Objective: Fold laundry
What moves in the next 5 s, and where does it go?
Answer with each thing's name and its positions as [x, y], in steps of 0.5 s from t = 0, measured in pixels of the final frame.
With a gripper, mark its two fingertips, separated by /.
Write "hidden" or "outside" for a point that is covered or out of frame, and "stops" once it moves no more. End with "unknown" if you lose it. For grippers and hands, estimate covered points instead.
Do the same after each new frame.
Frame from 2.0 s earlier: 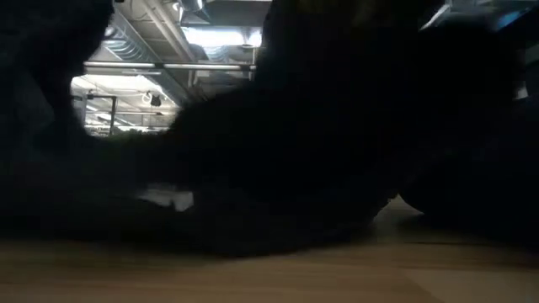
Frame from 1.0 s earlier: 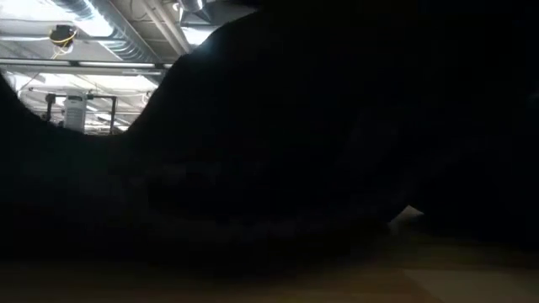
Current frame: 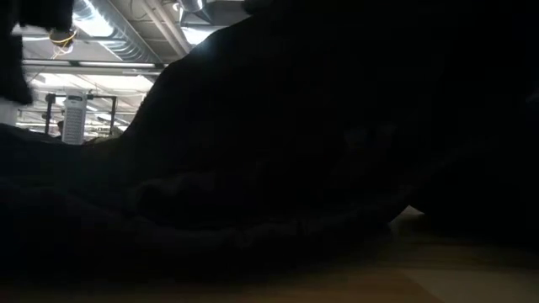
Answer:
dark shorts: [269, 147] [265, 147] [265, 147] [265, 147] [265, 147] [269, 141] [272, 134] [278, 130] [288, 128] [299, 126] [299, 126]
robot's left gripper: [18, 103]/[18, 102] outside [67, 105]/[72, 101] [38, 120]/[57, 111] [5, 142]/[37, 139] [36, 162]/[43, 161] [134, 89]/[134, 89] [234, 56]/[234, 56] [316, 100]/[316, 100] [333, 96]/[340, 80] [329, 105]/[340, 81]
robot's right gripper: outside/[247, 5] outside/[252, 31] [231, 19]/[242, 57] [228, 36]/[239, 69] [255, 21]/[265, 55] [260, 21]/[270, 55] [292, 1]/[298, 32] [313, 16]/[318, 44] [316, 24]/[323, 50] outside/[334, 13] outside

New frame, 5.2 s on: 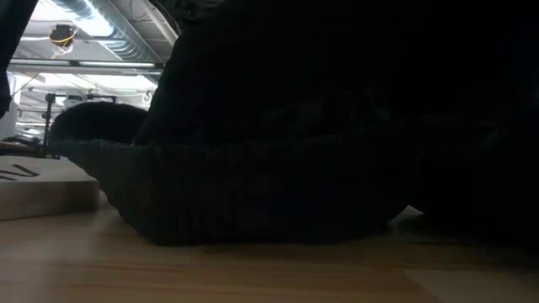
robot's left gripper: [319, 117]/[332, 93] [320, 112]/[333, 76] [258, 146]/[277, 120] [203, 45]/[215, 8] outside outside outside outside outside outside outside
robot's right gripper: outside outside outside outside [170, 24]/[180, 51] [141, 71]/[156, 88] [119, 79]/[136, 98] [132, 127]/[136, 129] [230, 36]/[230, 37] outside [492, 5]/[492, 5]

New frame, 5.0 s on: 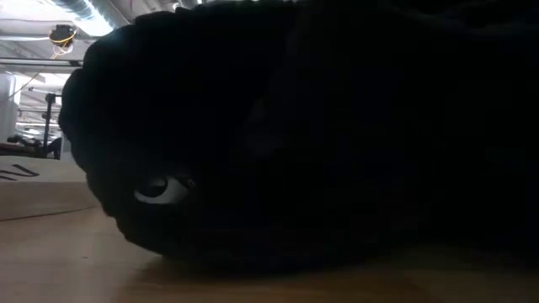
dark shorts: [299, 130] [299, 135] [291, 136] [291, 136] [291, 136] [276, 147] [237, 146] [232, 143] [240, 143] [261, 147] [268, 154]
robot's left gripper: outside outside outside outside [255, 32]/outside [232, 160]/[297, 111] outside outside outside outside outside
robot's right gripper: [492, 5]/[492, 5] [461, 12]/[460, 14] outside/[513, 3] outside outside outside outside outside [206, 63]/[207, 64] [490, 131]/[490, 131] outside

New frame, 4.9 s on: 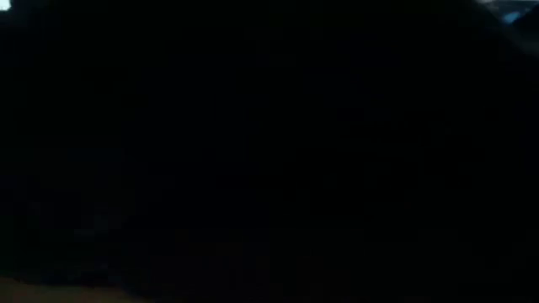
dark shorts: [269, 151] [261, 164] [267, 155] [269, 151] [269, 151] [269, 151] [269, 151] [269, 151] [164, 173] [154, 175] [143, 178]
robot's left gripper: outside outside outside outside outside outside [95, 26]/[95, 26] outside [78, 218]/[78, 218] [2, 180]/[2, 180] outside
robot's right gripper: outside [370, 115]/[370, 115] outside outside outside outside [229, 12]/[229, 16] [208, 176]/[208, 176] [189, 188]/[189, 188] [260, 130]/[260, 130] [201, 100]/[201, 100]

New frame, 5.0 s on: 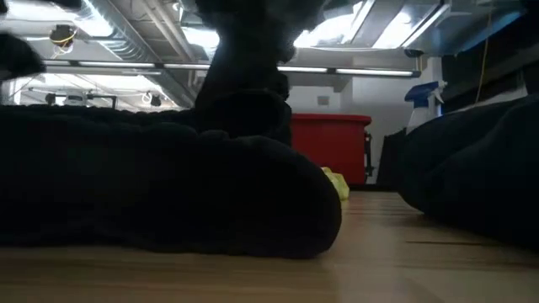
dark shorts: [143, 178] [182, 175] [222, 172] [261, 168] [261, 174] [261, 180] [248, 181] [234, 124] [203, 121] [186, 130] [198, 128]
robot's left gripper: outside [9, 24]/[9, 24] [1, 19]/[1, 19] outside outside outside outside [78, 24]/[74, 15] [168, 50]/[168, 48] [208, 54]/[209, 52] [216, 54]/[217, 52]
robot's right gripper: [201, 100]/[201, 100] [211, 131]/[211, 131] [282, 28]/[282, 28] [235, 23]/[239, 43] [287, 9]/[286, 82] [269, 32]/[280, 83] [263, 50]/[284, 83] [272, 18]/[283, 34] outside/[282, 5] outside/[281, 4] outside

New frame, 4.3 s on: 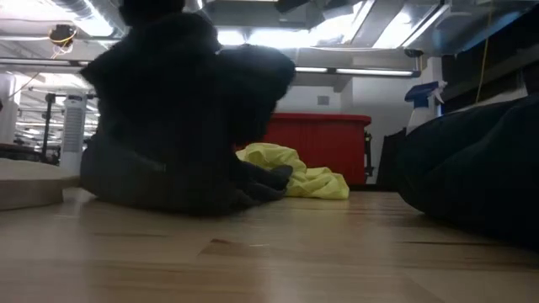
dark shorts: [181, 130] [193, 129] [206, 127] [204, 129] [190, 144] [180, 158] [181, 160] [181, 155] [178, 158] [176, 161] [178, 157]
robot's left gripper: [195, 74]/[195, 72] [214, 53]/[215, 51] [220, 67]/[221, 65] [211, 86]/[213, 85] [182, 107]/[183, 106] [174, 149]/[175, 149] [183, 147]/[186, 145] [181, 118]/[184, 116] [172, 141]/[175, 139] [174, 138]/[177, 135] [181, 134]/[184, 132]
robot's right gripper: outside/[279, 8] outside outside [235, 21]/[235, 21] [231, 83]/[231, 83] [238, 114]/[238, 114] [247, 133]/[247, 133] [247, 131]/[247, 131] [242, 129]/[243, 129] [234, 122]/[243, 130] [220, 104]/[233, 120]

